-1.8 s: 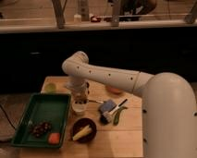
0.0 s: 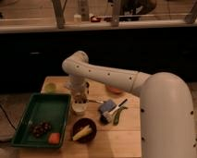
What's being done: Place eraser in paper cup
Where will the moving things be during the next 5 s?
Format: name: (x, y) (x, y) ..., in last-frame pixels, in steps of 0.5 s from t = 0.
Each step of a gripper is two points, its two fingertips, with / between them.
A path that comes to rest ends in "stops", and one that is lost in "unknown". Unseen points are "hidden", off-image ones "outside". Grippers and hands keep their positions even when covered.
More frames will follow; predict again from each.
wooden eraser with black felt: (80, 100) (80, 99) (80, 99) (80, 100) (80, 100) (81, 101) (81, 103) (81, 104) (81, 105) stops
robot gripper: (75, 100)/(86, 100) (75, 100)/(86, 100) (75, 100)/(86, 100) (75, 101)/(86, 100) (75, 101)/(86, 101) (75, 102)/(86, 102) (75, 103)/(86, 103) (75, 105)/(86, 105) (75, 106)/(86, 106) (73, 105)/(87, 105) (70, 104)/(89, 105)

